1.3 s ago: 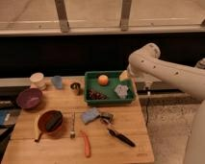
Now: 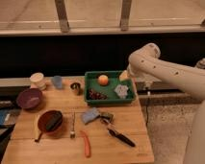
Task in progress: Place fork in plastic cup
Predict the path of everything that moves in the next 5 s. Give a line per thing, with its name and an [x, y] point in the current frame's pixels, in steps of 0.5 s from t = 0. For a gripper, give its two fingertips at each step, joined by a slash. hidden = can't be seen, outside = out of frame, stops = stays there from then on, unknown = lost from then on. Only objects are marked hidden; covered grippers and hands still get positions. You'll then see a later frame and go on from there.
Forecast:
robot's right gripper: [121, 80]/[140, 76] [121, 79]/[140, 76] [120, 79]/[139, 75] [106, 82]/[124, 76] stops

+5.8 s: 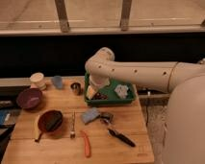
robot's right gripper: [89, 98]/[104, 85] [86, 102]/[100, 88] [80, 107]/[93, 92] [73, 116]/[84, 100] [72, 118]/[84, 101] [67, 123]/[79, 107] [66, 126]/[77, 110] [64, 128]/[76, 112] [64, 128]/[76, 112] [65, 130]/[77, 115] [65, 131]/[78, 116]

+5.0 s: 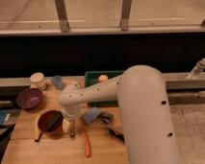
metal fork: [73, 125] [73, 125] [73, 125] [74, 124] [74, 121] [77, 113] [83, 96] [87, 89] [85, 86] [82, 81] [77, 76]
robot's right gripper: [65, 131]/[78, 116] [67, 132]/[80, 118] [72, 127]/[77, 121] [74, 124]/[75, 123] [74, 125]/[74, 124] [78, 115]/[79, 114] [83, 98]/[84, 97] [79, 87]/[80, 86] [79, 86]/[80, 85] [78, 83]/[79, 82] [74, 75]/[75, 74]

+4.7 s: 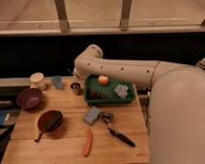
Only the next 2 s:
metal fork: [80, 78] [74, 74] [69, 70] [63, 66] [58, 65]
robot's right gripper: [76, 79]/[77, 78] [72, 73]/[72, 72] [61, 68]/[62, 67] [60, 67]/[61, 66] [58, 66]/[58, 65]

